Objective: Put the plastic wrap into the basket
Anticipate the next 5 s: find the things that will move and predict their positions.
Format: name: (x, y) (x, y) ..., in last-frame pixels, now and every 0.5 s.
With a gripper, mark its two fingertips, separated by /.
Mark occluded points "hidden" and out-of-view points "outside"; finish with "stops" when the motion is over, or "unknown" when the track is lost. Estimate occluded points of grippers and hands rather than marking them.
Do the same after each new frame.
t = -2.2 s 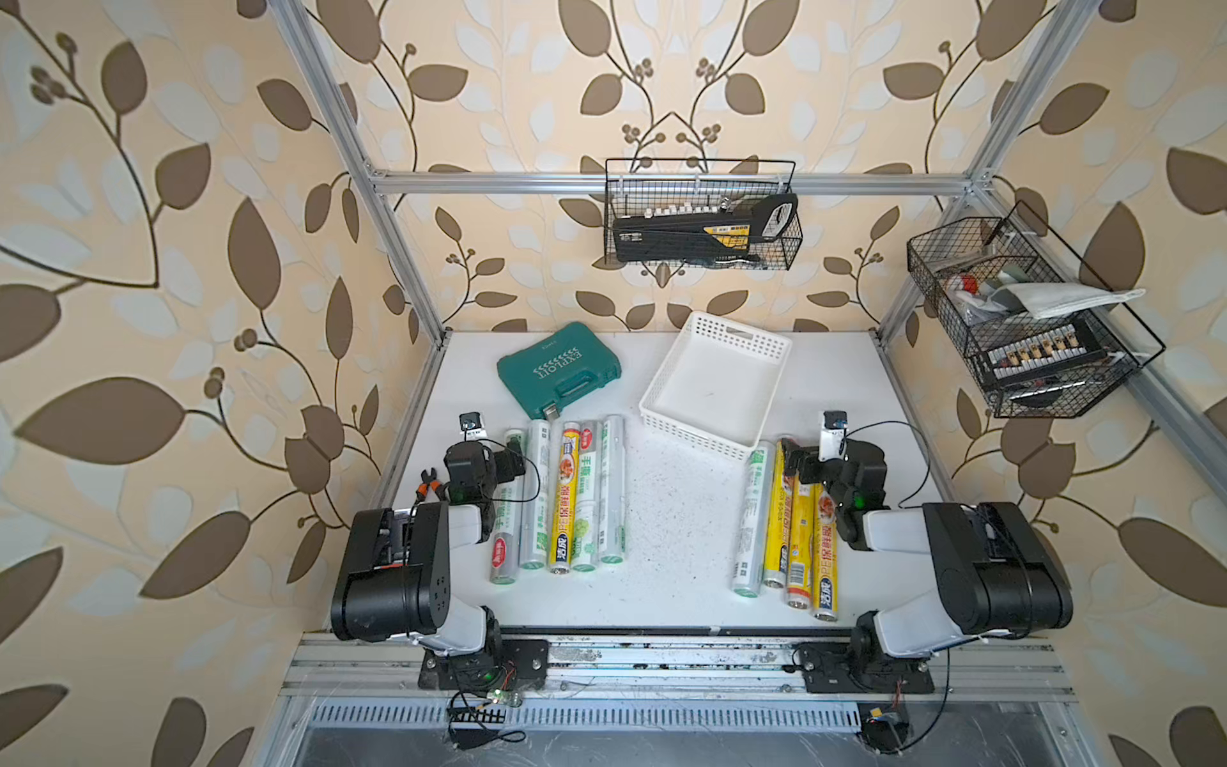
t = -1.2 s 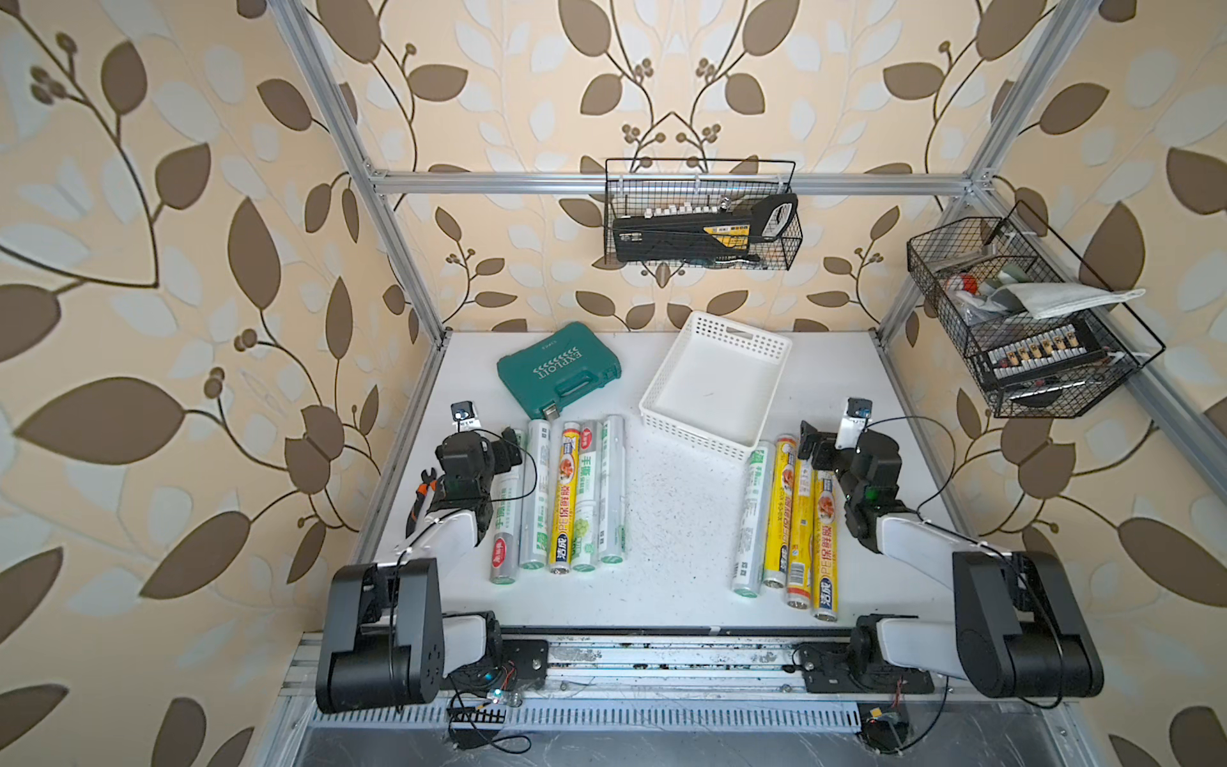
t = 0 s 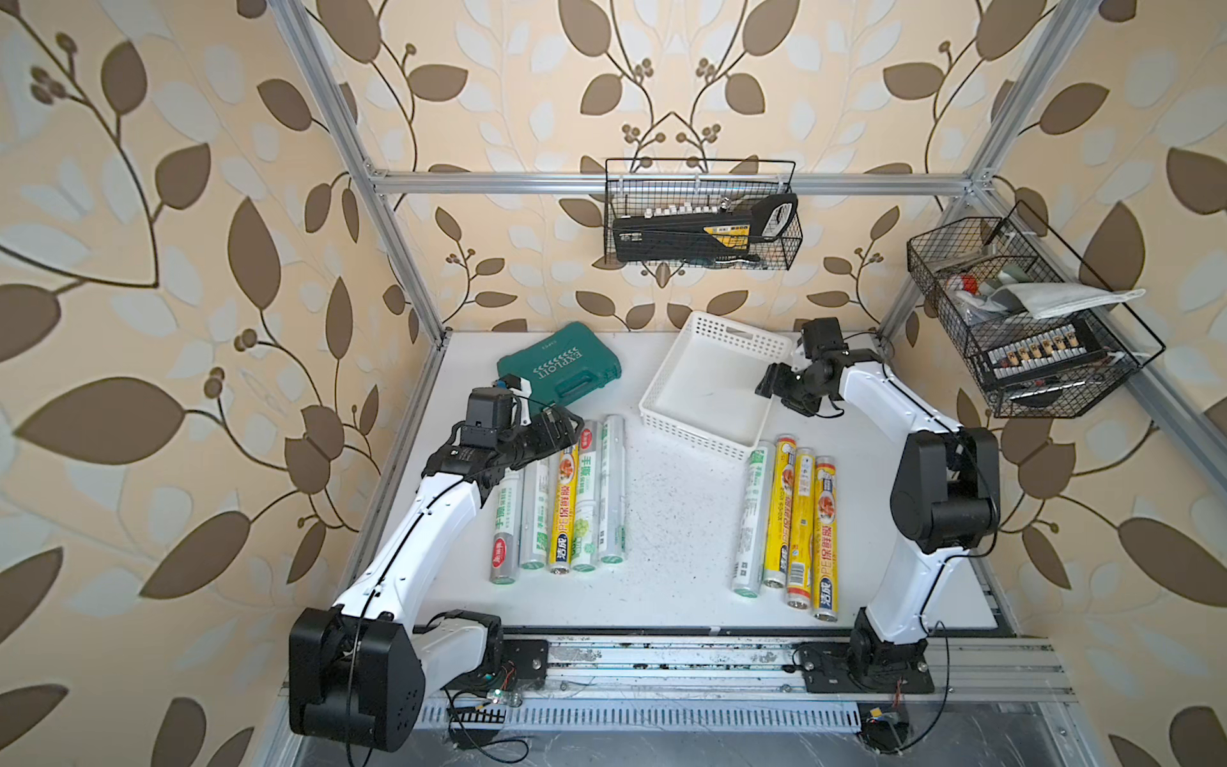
white plastic basket: (715, 383) (715, 383) (706, 387) (695, 398) (690, 416) (687, 435) (690, 456) stops
robot's right gripper: (758, 390)/(785, 403) (760, 395)/(774, 402) (753, 401)/(760, 404) (747, 409)/(752, 410) (746, 419)/(751, 421) (746, 443)/(751, 444) (748, 466)/(753, 467) (751, 475)/(769, 478) (776, 482)/(795, 487) (759, 503)/(782, 509) (759, 508)/(783, 514)

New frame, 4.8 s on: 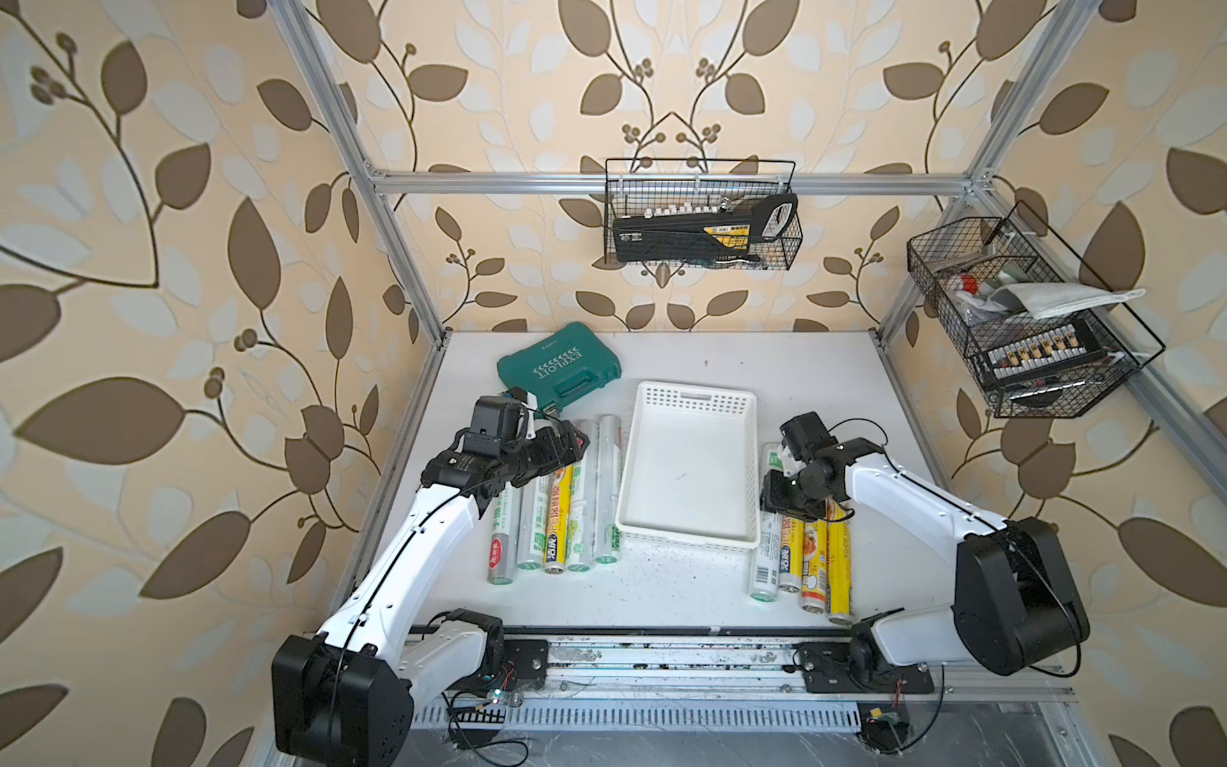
white and green plastic wrap roll: (769, 522) (767, 522) (769, 522) (778, 509) (759, 472) (728, 463) (727, 470) (725, 466) (730, 466) (736, 469) (741, 471)
robot's right gripper: (759, 506)/(782, 512) (756, 508)/(781, 514) (755, 510)/(778, 516) (768, 496)/(791, 500) (751, 455)/(775, 461) (714, 448)/(735, 454) (711, 456)/(733, 462) (716, 448)/(737, 454) (718, 453)/(740, 457) (726, 457)/(748, 460) (729, 465)/(752, 466)

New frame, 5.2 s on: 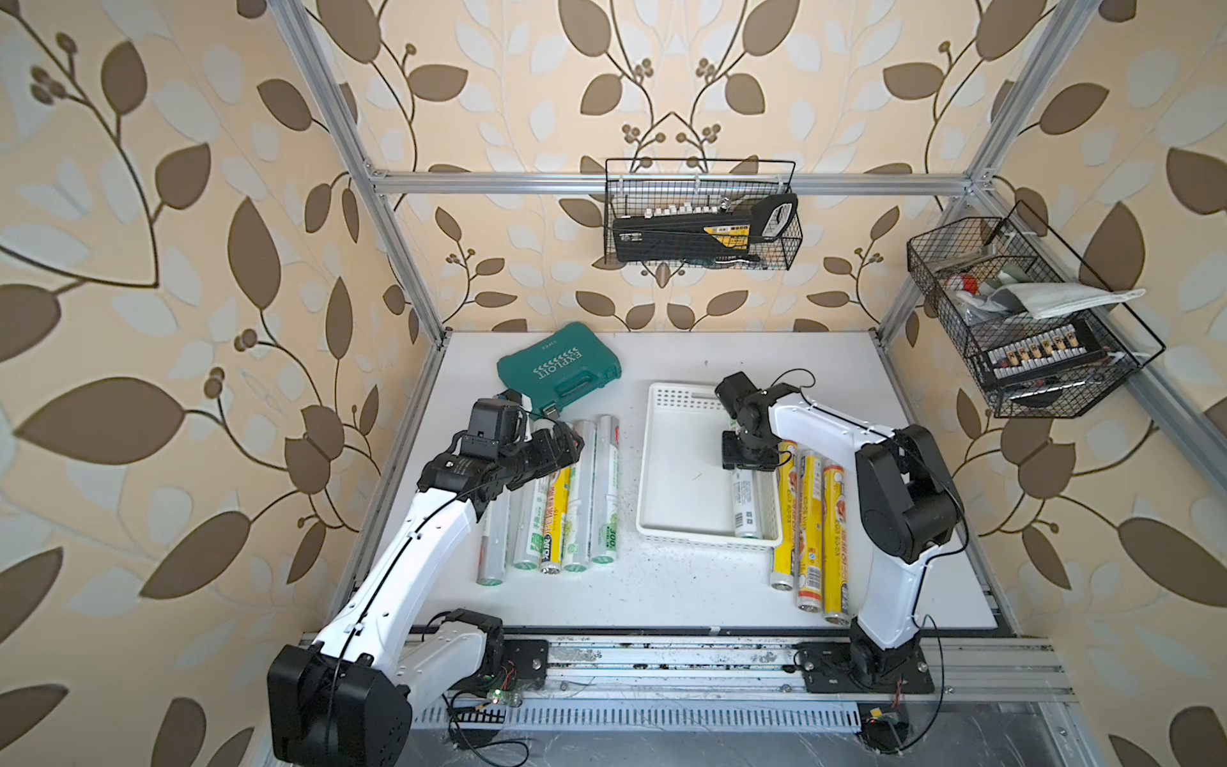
pale green plastic wrap roll: (604, 489) (604, 489) (604, 489) (604, 489) (604, 489) (604, 489) (607, 489) (613, 489) (615, 489) (618, 469) (651, 458)
robot's left gripper: (541, 462)/(582, 442) (541, 462)/(582, 442) (556, 466)/(598, 450) (580, 456)/(626, 446) (586, 456)/(632, 449) (592, 475)/(632, 470) (596, 484)/(630, 480) (601, 490)/(630, 486) (606, 490)/(630, 487) (602, 467)/(627, 465) (639, 433)/(666, 431)
robot's right gripper: (730, 466)/(755, 467) (731, 456)/(760, 458) (736, 439)/(767, 442) (745, 455)/(777, 459) (763, 456)/(796, 461) (769, 460)/(802, 466) (772, 467)/(805, 472) (773, 469)/(806, 475) (774, 468)/(807, 475) (778, 468)/(811, 474) (787, 468)/(820, 476)

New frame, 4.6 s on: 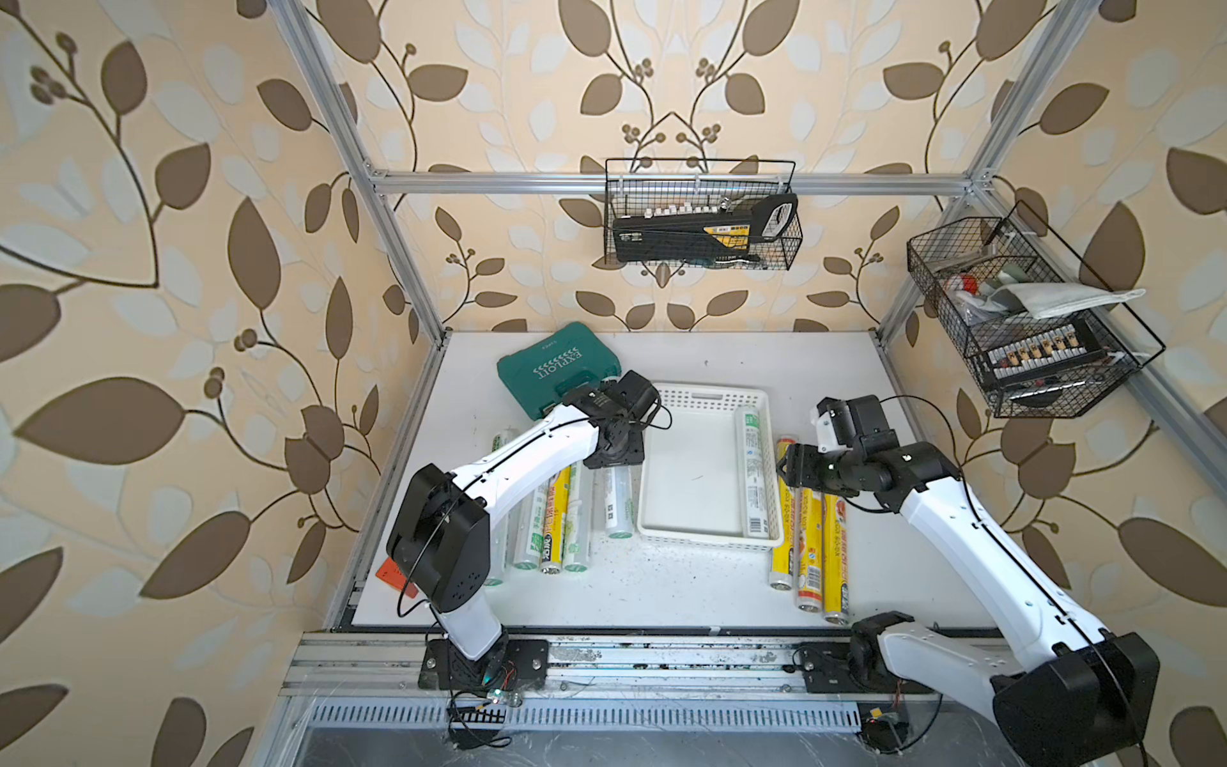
pale green plastic wrap roll: (619, 462) (656, 457) (691, 455) (703, 464) (715, 469) (723, 472) stops
robot's left gripper: (605, 458)/(631, 455) (646, 433)/(672, 431) (680, 451)/(705, 449) (692, 459)/(715, 457) (705, 471)/(729, 469) (714, 475)/(738, 473) (714, 475)/(740, 473) (713, 473)/(743, 470) (705, 437)/(742, 436) (644, 432)/(695, 433) (551, 457)/(605, 449)
robot's right gripper: (778, 468)/(811, 475) (789, 468)/(822, 478) (796, 468)/(829, 480) (800, 469)/(833, 482) (800, 471)/(833, 484) (800, 471)/(833, 484) (801, 471)/(834, 484) (801, 470)/(834, 483) (801, 469)/(833, 482) (779, 468)/(810, 479) (746, 472)/(781, 478)

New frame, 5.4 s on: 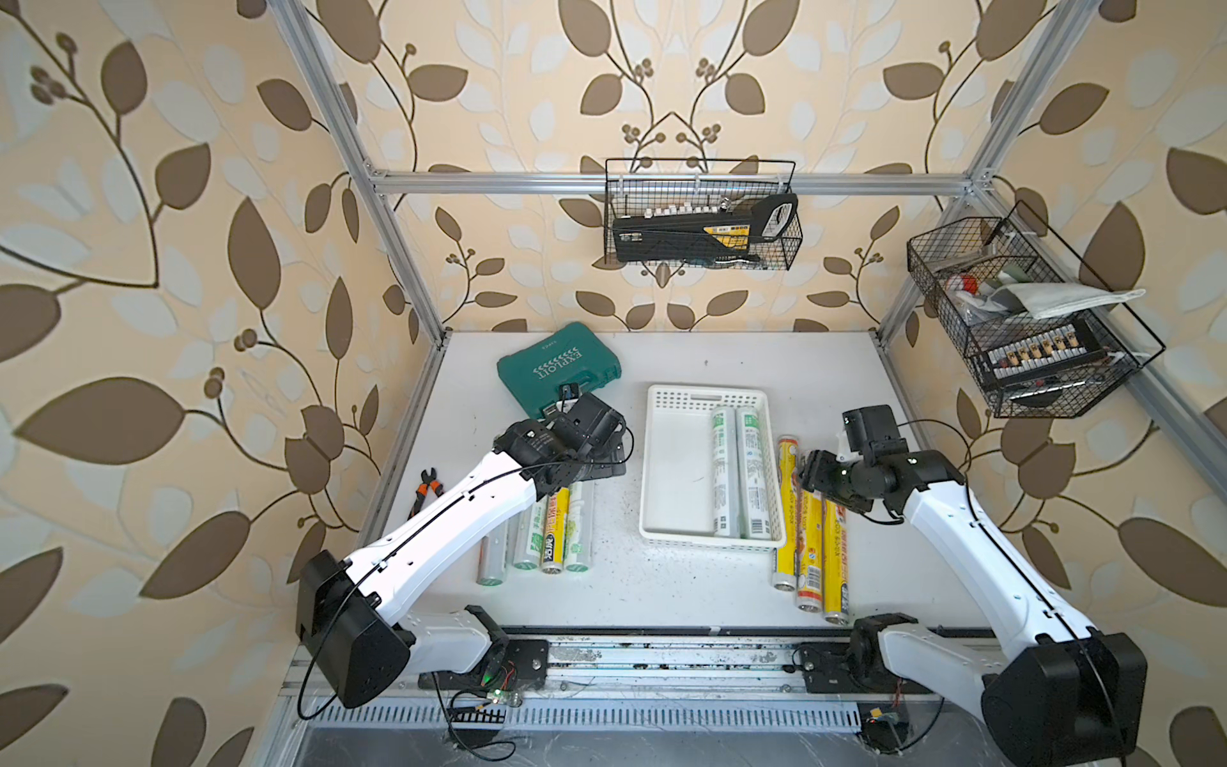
yellow plastic wrap roll: (786, 512) (786, 512) (786, 512) (786, 512) (787, 512) (794, 504) (791, 472) (755, 450) (720, 453) (702, 458) (700, 464)
robot's left gripper: (560, 461)/(613, 454) (567, 463)/(619, 456) (567, 464)/(619, 458) (566, 466)/(619, 460) (567, 466)/(619, 460) (567, 466)/(619, 460) (564, 467)/(617, 461) (537, 460)/(593, 450) (511, 463)/(569, 451) stops
robot's right gripper: (797, 477)/(828, 491) (789, 490)/(815, 501) (780, 498)/(806, 508) (775, 503)/(800, 511) (774, 508)/(798, 516) (783, 505)/(802, 511) (787, 464)/(806, 470) (733, 446)/(752, 451) (694, 443)/(712, 449) (690, 455)/(709, 460) (690, 463)/(709, 468)

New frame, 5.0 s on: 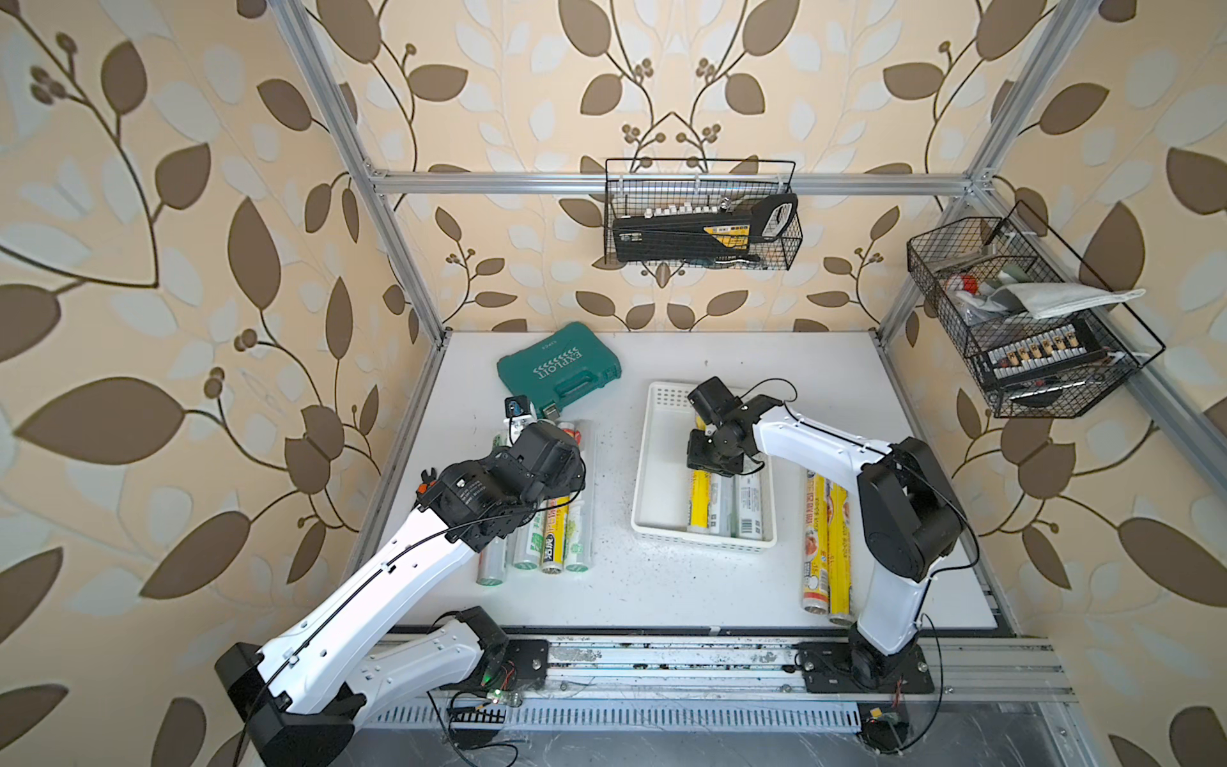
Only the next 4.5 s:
robot's left gripper: (514, 469)/(571, 458) (516, 469)/(573, 459) (517, 470)/(573, 460) (518, 470)/(574, 460) (532, 468)/(586, 460) (536, 481)/(586, 471) (555, 492)/(599, 483) (567, 492)/(603, 484) (575, 500)/(607, 493) (584, 501)/(610, 497)
robot's right gripper: (690, 464)/(709, 468) (687, 467)/(709, 470) (689, 466)/(711, 469) (697, 455)/(719, 458) (713, 439)/(739, 441) (736, 445)/(763, 448) (746, 446)/(774, 450) stops

